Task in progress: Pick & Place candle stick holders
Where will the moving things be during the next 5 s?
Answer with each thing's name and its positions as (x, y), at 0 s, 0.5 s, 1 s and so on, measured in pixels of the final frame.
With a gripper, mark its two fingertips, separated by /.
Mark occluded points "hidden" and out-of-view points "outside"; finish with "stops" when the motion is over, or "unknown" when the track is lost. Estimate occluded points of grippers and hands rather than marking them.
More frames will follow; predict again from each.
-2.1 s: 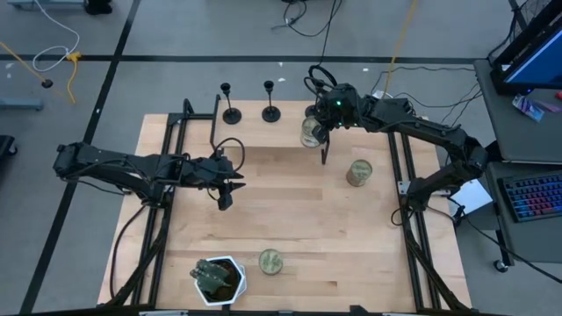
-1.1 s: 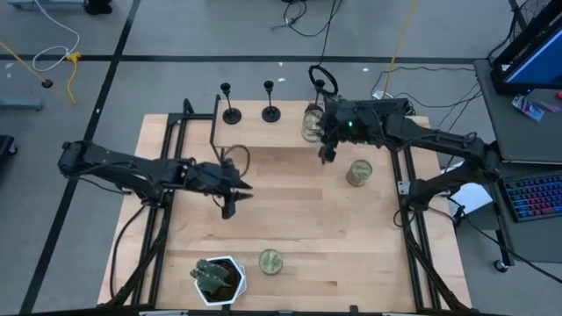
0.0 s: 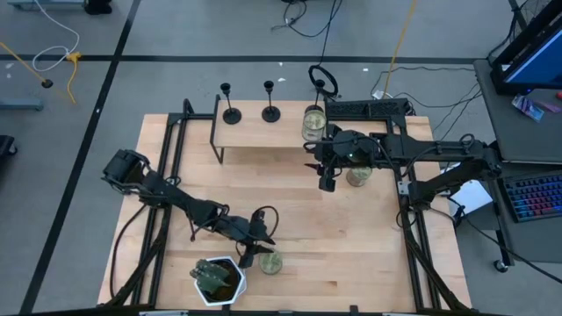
green glass candle holder: (270, 262) (271, 255) (273, 239) (277, 187) (275, 159) (271, 138) (267, 129) stops
robot's left gripper: (276, 245)/(274, 252) (276, 239)/(276, 240) (276, 224)/(276, 224) (274, 174)/(274, 175) (259, 125)/(259, 125) (260, 116)/(260, 116) (259, 114)/(260, 115) (259, 108)/(261, 109) (259, 103)/(261, 105) (244, 109)/(246, 112) (243, 114)/(245, 117)
robot's right gripper: (305, 163)/(307, 152) (305, 163)/(307, 152) (305, 163)/(307, 152) (304, 164)/(306, 154) (304, 165)/(306, 155) (305, 166)/(307, 155) (305, 166)/(307, 155) (306, 167)/(308, 157) (327, 175)/(329, 165) (348, 177)/(353, 169) (356, 175)/(360, 169)

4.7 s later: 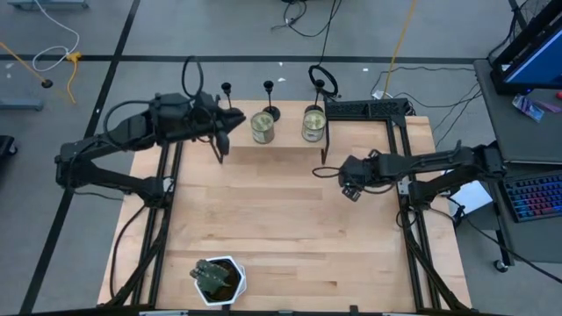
green glass candle holder: hidden hidden (336, 190) (297, 196) (282, 183) stops
robot's left gripper: (243, 113)/(245, 116) (244, 114)/(245, 117) (250, 145)/(250, 149) (262, 180)/(261, 184) (261, 182)/(261, 186) (258, 183)/(258, 186) (269, 188)/(268, 192) (285, 189)/(285, 192) (287, 182)/(287, 191) (286, 183)/(286, 193) (286, 186)/(286, 195)
robot's right gripper: (353, 176)/(359, 169) (357, 173)/(358, 171) (336, 192)/(336, 192) (301, 202)/(301, 202) (284, 191)/(284, 191) (283, 191)/(283, 188) (298, 192)/(298, 185) (318, 201)/(318, 195) (323, 206)/(323, 200) (329, 207)/(328, 201) (332, 206)/(331, 200)

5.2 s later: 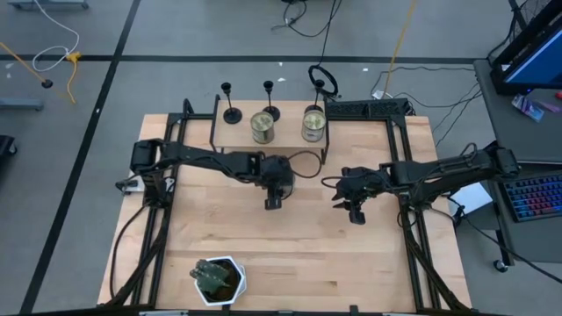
green glass candle holder: (284, 183) (281, 182) (266, 171) (243, 148) (231, 130) stops
robot's left gripper: (285, 183)/(286, 192) (284, 187)/(284, 188) (271, 184)/(271, 184) (248, 152)/(248, 152) (238, 132)/(238, 132) (237, 131)/(238, 131) (235, 128)/(238, 132) (226, 124)/(230, 130) (196, 127)/(200, 134) (208, 150)/(211, 157) (214, 163)/(216, 170)
robot's right gripper: (333, 206)/(332, 200) (333, 206)/(333, 201) (332, 206)/(331, 200) (331, 206)/(330, 200) (330, 205)/(329, 200) (329, 205)/(328, 199) (329, 205)/(328, 199) (327, 204)/(326, 198) (326, 194)/(324, 187) (338, 179)/(338, 172) (348, 172)/(349, 166)

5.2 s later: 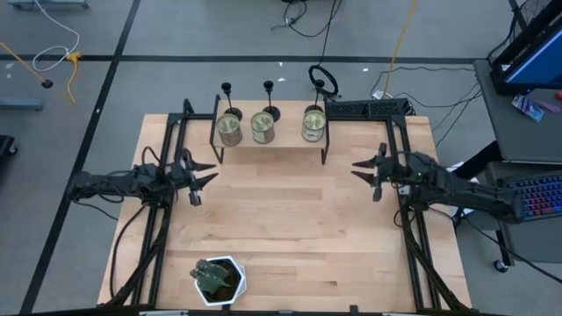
robot's left gripper: (216, 166)/(218, 173) (219, 181)/(219, 189) stops

